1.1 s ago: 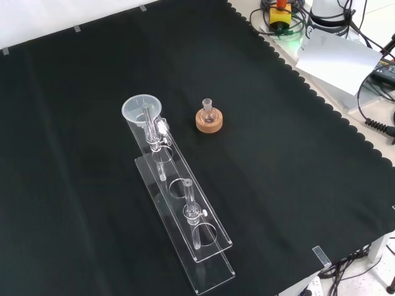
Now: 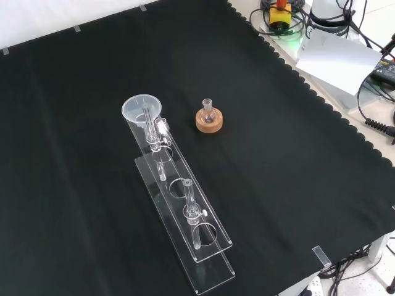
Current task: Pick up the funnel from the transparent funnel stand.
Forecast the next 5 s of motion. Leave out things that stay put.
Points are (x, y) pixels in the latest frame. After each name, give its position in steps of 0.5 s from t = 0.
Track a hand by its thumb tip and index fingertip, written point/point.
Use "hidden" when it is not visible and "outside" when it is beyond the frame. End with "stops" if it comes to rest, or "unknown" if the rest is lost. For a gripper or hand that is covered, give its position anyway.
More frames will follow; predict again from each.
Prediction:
white robot hand: outside outside (171, 7)/(131, 3) (149, 43)/(109, 41) (158, 67)/(110, 65) (167, 90)/(111, 89) (174, 106)/(113, 109) (177, 111)/(115, 117) (176, 113)/(114, 120) (173, 115)/(112, 123) (172, 117)/(115, 125)

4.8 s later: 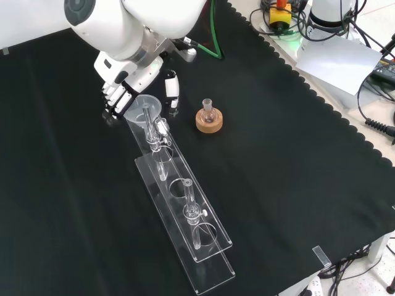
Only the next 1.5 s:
translucent plastic funnel: (142, 113) (145, 112) (142, 95) (145, 72)
white robot hand: (172, 117)/(112, 125) (171, 117)/(118, 124) (170, 100)/(115, 105) (172, 79)/(116, 81)

